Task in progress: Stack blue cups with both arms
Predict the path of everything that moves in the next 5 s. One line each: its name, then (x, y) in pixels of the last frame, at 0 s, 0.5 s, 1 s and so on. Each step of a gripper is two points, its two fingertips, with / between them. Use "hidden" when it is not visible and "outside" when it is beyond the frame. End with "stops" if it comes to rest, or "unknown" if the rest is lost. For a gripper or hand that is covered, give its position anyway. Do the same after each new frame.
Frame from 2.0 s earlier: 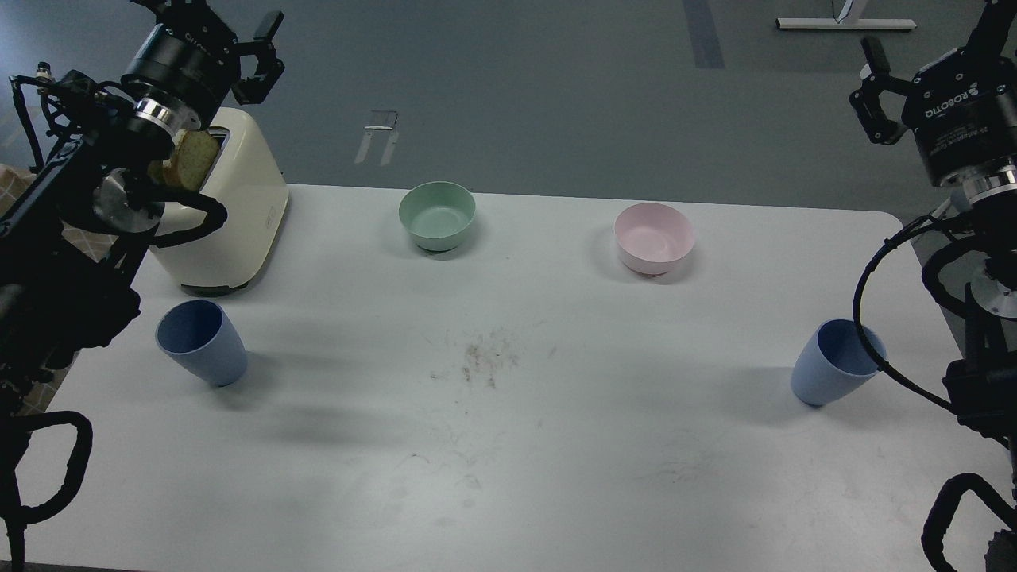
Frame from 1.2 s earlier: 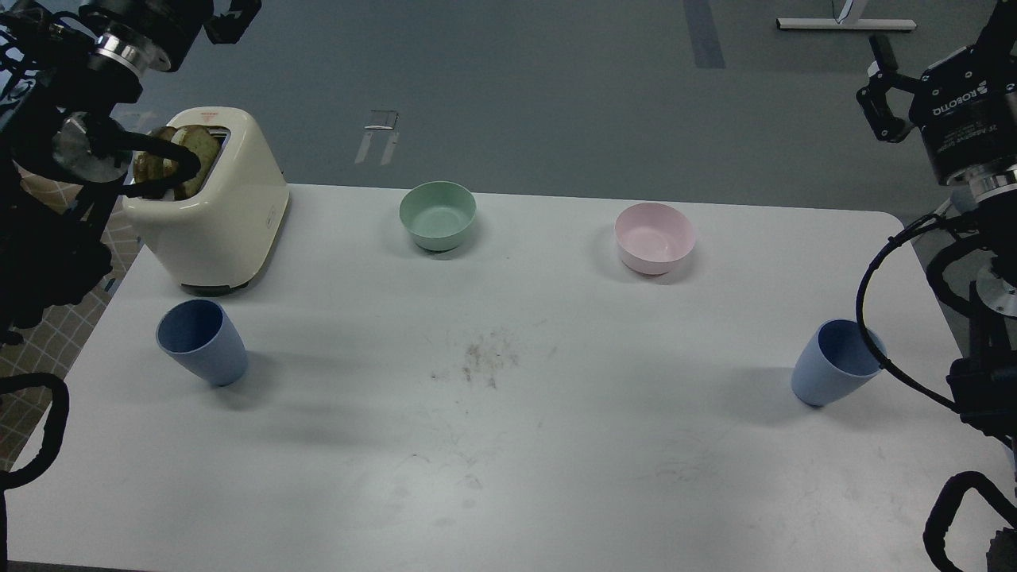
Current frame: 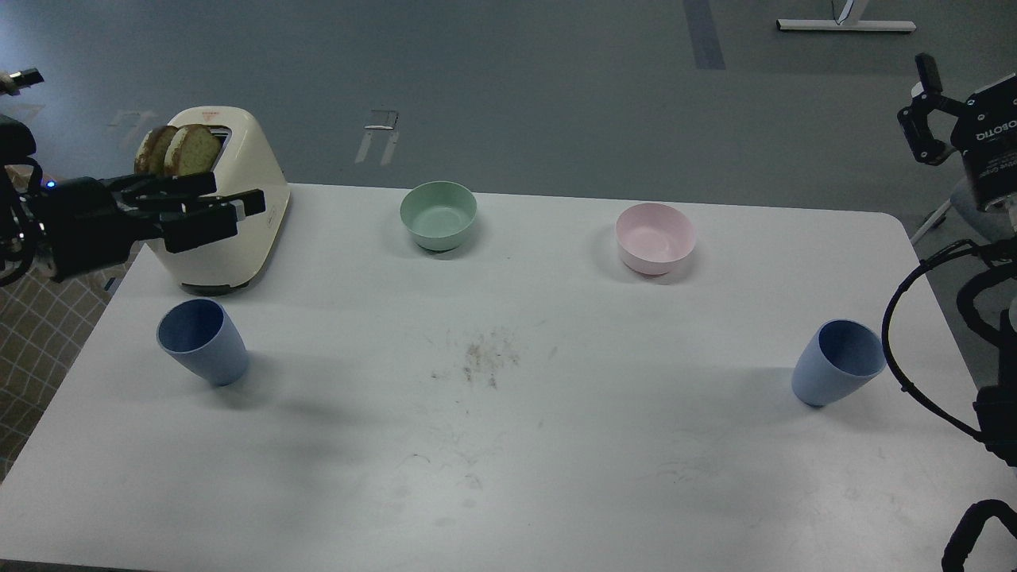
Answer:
blue cup: (202, 342) (202, 342) (202, 342) (206, 342) (213, 335) (372, 254) (528, 342) (548, 356) (543, 349) (533, 343) (529, 342)
robot's left gripper: (253, 216)/(207, 195) (209, 290)/(160, 268) (187, 311)/(149, 299) (189, 320)/(174, 315) (186, 320)/(184, 319) (316, 229)/(315, 228) (529, 301)/(529, 299) (560, 350)/(559, 346) (529, 317)/(527, 313) (534, 325)/(524, 305) (540, 304)/(507, 260)
robot's right gripper: outside/(942, 48) outside/(956, 55) outside/(966, 61) outside/(963, 63) outside/(958, 66) outside/(963, 85) outside/(990, 107) outside/(995, 116) outside/(997, 120) outside/(994, 122) outside/(997, 129)

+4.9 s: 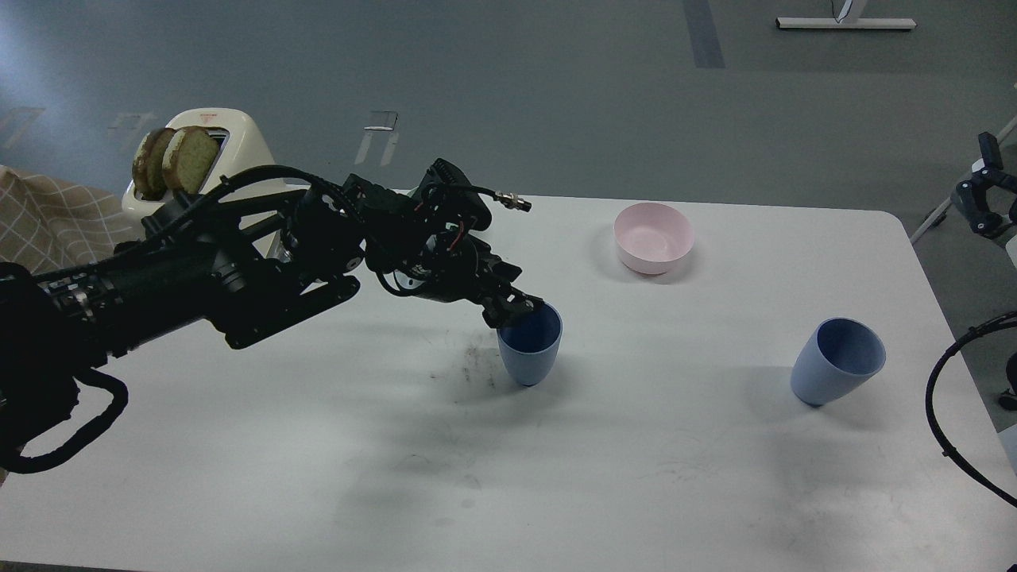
blue cup: (837, 362) (837, 362) (837, 362) (837, 362) (837, 362) (837, 362) (831, 361) (812, 219) (603, 222) (535, 255) (534, 273)
robot's left gripper: (541, 317)/(509, 271) outside/(417, 11) outside outside/(104, 4) outside/(133, 24) outside/(129, 6) outside/(137, 1) outside outside stops
robot's right gripper: outside/(995, 128) outside outside (917, 266)/(977, 288) (865, 331)/(914, 342) (855, 342)/(880, 347) (860, 351)/(860, 351) (863, 205)/(863, 205) (593, 194)/(593, 194) (553, 225)/(553, 225) (548, 247)/(548, 247)

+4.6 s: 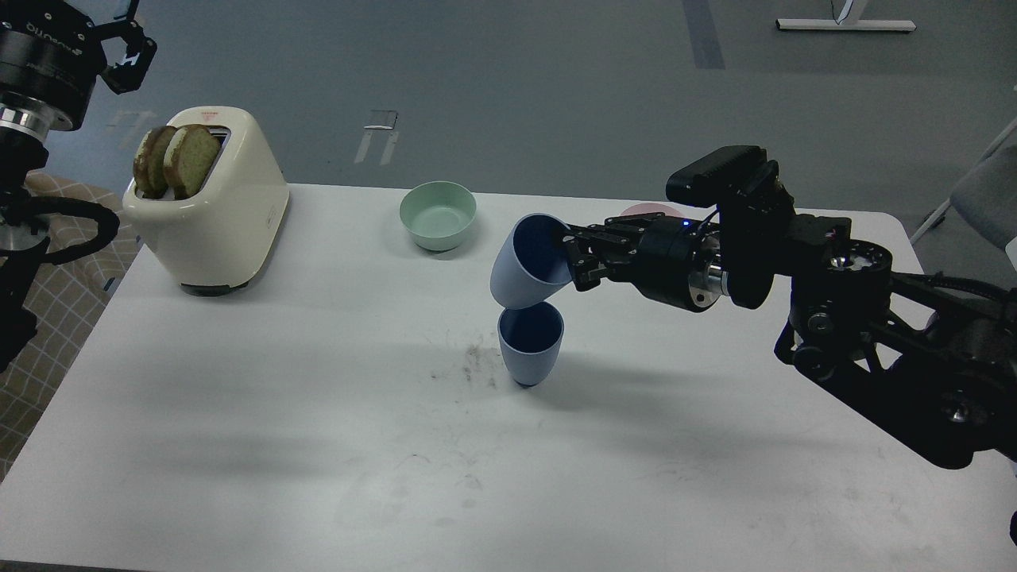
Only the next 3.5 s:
blue cup: (532, 261) (534, 277) (536, 293) (538, 307) (536, 315) stops
robot's left gripper: outside outside outside outside outside outside outside/(147, 2) outside
robot's right gripper: (553, 235)/(553, 235) (549, 249)/(549, 249) (556, 262)/(556, 262) (553, 282)/(561, 277) (551, 285)/(568, 276) (551, 159)/(613, 147) outside outside

